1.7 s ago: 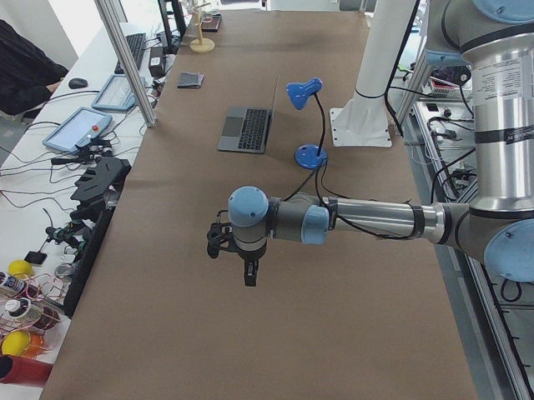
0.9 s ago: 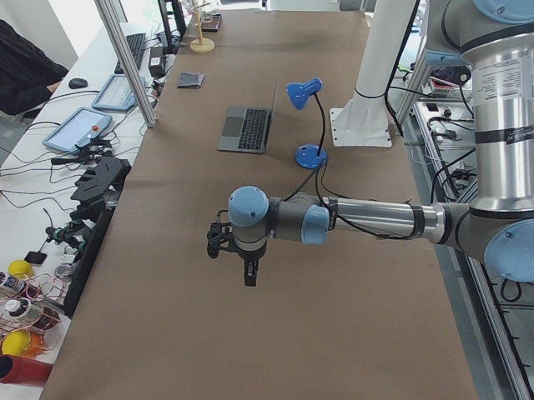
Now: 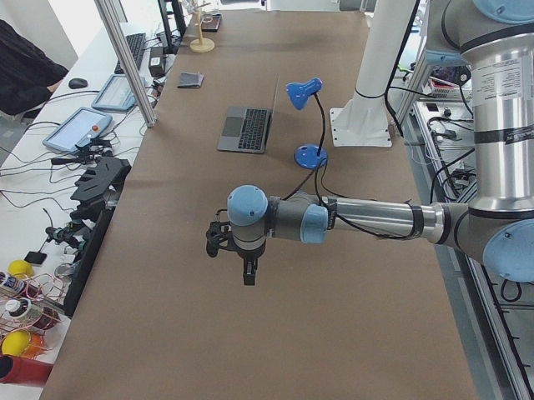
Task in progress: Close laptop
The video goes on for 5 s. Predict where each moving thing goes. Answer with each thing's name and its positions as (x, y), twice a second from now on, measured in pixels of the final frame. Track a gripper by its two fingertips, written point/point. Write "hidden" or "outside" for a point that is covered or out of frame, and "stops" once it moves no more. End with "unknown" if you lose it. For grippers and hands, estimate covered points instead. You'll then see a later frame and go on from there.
robot's left gripper: (251, 278)/(253, 249) (232, 262)/(237, 234) (211, 229)/(214, 203) (218, 189)/(219, 167) (245, 173)/(244, 155) (259, 160)/(258, 152) (279, 145)/(279, 145) (293, 134)/(293, 134) (295, 123)/(295, 123) (293, 123)/(293, 123) (283, 121)/(283, 121)
robot's right gripper: (262, 5)/outside (259, 4)/outside (248, 12)/(247, 8) (249, 31)/(250, 27) (274, 51)/(275, 47) (294, 59)/(294, 56) (301, 62)/(301, 62) (307, 71)/(307, 71) (304, 81)/(304, 81) (299, 82)/(299, 82) (290, 84)/(290, 84)

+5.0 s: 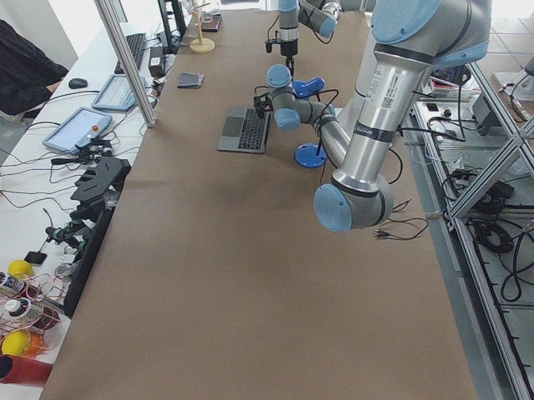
robot's left gripper: (283, 121)/(283, 121) (274, 115)/(274, 115) (261, 112)/(261, 112) (255, 112)/(255, 112) (246, 117)/(246, 117) (240, 126)/(240, 126) (237, 130)/(237, 130) (237, 135)/(237, 135) (235, 128)/(235, 128) (226, 129)/(226, 127) (209, 159)/(213, 144)
robot's right gripper: (290, 84)/(290, 84) (280, 84)/(280, 84) (268, 86)/(268, 86) (254, 94)/(254, 94) (242, 99)/(242, 99) (236, 109)/(236, 109) (235, 112)/(235, 112) (234, 111)/(234, 111) (230, 105)/(230, 105) (225, 86)/(225, 86) (226, 56)/(226, 50)

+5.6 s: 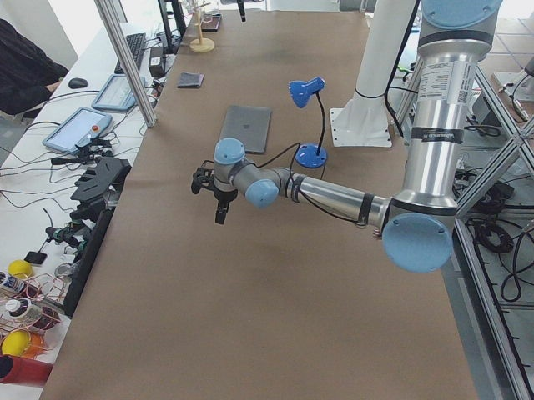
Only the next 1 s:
robot's left gripper: (221, 222)/(227, 201) (231, 264)/(238, 238) (235, 281)/(240, 253)
robot's right gripper: (244, 20)/(242, 13) outside outside

